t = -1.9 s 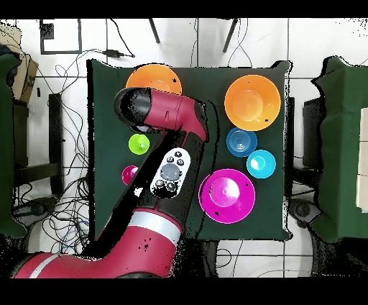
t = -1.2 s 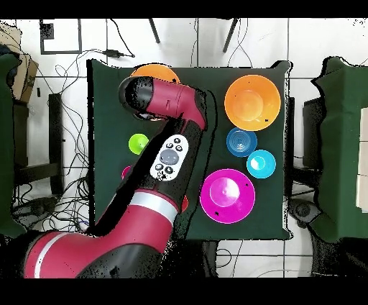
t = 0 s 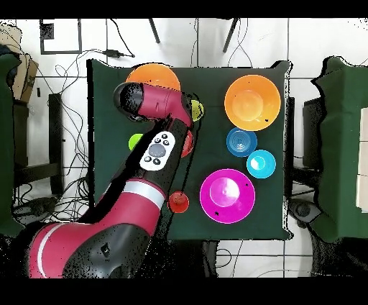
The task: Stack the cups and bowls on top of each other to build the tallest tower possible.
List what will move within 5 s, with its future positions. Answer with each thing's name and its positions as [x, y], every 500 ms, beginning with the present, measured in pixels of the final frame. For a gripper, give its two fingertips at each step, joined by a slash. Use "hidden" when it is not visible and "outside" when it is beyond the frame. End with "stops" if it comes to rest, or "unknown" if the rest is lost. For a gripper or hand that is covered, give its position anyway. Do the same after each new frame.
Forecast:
large orange bowl: [153, 91] [148, 86] [147, 85] [144, 84] [142, 85] [136, 90] [131, 101] [129, 109] [128, 113] stops
lime green cup: [139, 144] [139, 144] [139, 144] [139, 144] [139, 144] [139, 144] [139, 146] [141, 150] [146, 154] [152, 159] [154, 160]
gripper: [162, 105]/[168, 114] [161, 110]/[161, 110] [160, 109]/[160, 109] [156, 108]/[156, 108] [149, 110]/[149, 110] [144, 114]/[144, 114] [138, 127]/[138, 127] [136, 138]/[136, 138] [134, 133]/[138, 143] [133, 131]/[138, 140] [141, 132]/[146, 142]

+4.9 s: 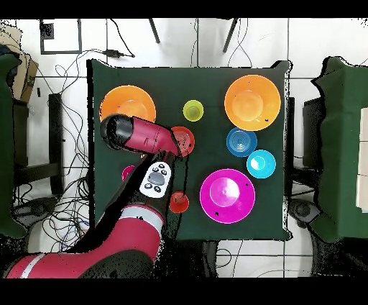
gripper: [137, 132]/[142, 142] [166, 123]/[171, 133] [190, 112]/[195, 124] [188, 114]/[194, 124] [182, 127]/[188, 136] [182, 136]/[189, 145] [182, 144]/[189, 152] [184, 142]/[191, 150] [184, 142]/[191, 149] [182, 133]/[190, 141] [183, 125]/[191, 133]

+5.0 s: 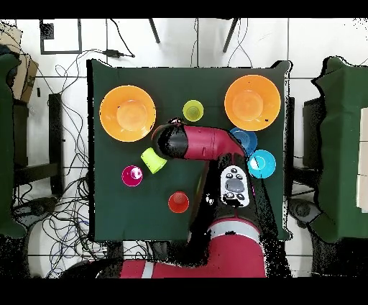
yellow cup: [193, 111] [193, 111] hidden [193, 111] [193, 111] [193, 111] [194, 111] [197, 116] [195, 119] [194, 119] [194, 116]
gripper: [183, 125]/[191, 133] [187, 109]/[195, 118] [190, 93]/[198, 102] [191, 85]/[198, 94] [188, 90]/[196, 98] [186, 98]/[193, 106] [188, 104]/[194, 112] [192, 108]/[192, 108] [191, 109]/[191, 109] [192, 109]/[192, 109] [193, 102]/[193, 102]

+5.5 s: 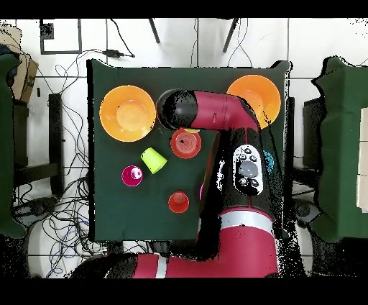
yellow cup: [192, 122] [190, 133] [187, 136] [184, 138] [184, 141] [187, 143] [187, 144] [187, 147] [186, 148] [187, 147] [187, 144]
gripper: [191, 110]/[191, 110] [188, 124]/[188, 124] [184, 126]/[184, 126] [177, 127]/[177, 127] [179, 132]/[179, 132] [186, 134]/[186, 134] [187, 134]/[187, 134] [186, 138]/[186, 138] [185, 141]/[185, 141] [185, 139]/[185, 139] [185, 134]/[185, 134]

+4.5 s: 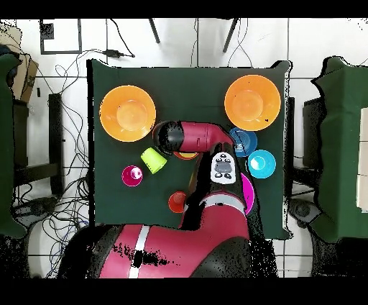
yellow cup: [187, 147] [187, 143] [187, 141] [186, 135] hidden hidden hidden hidden hidden [186, 134] [186, 134]
gripper: [185, 138]/[185, 138] [185, 134]/[185, 134] [185, 131]/[185, 131] [181, 127]/[188, 134] [180, 126]/[187, 134] [180, 127]/[187, 135] [180, 117]/[188, 126] [183, 109]/[191, 119] [170, 127]/[177, 137] [160, 140]/[166, 150] [158, 132]/[163, 142]

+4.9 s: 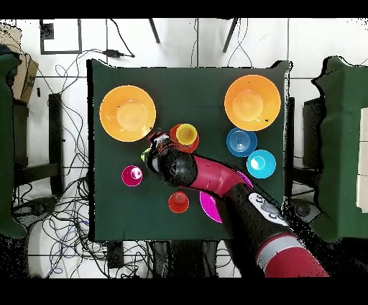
gripper: [159, 133]/[164, 143] [147, 130]/[152, 139] [143, 128]/[149, 137] [153, 127]/[158, 137] [166, 129]/[171, 139] [164, 134]/[170, 144] [158, 143]/[163, 152] [165, 145]/[169, 154] [167, 147]/[171, 156] [160, 153]/[165, 162] [156, 160]/[160, 168]

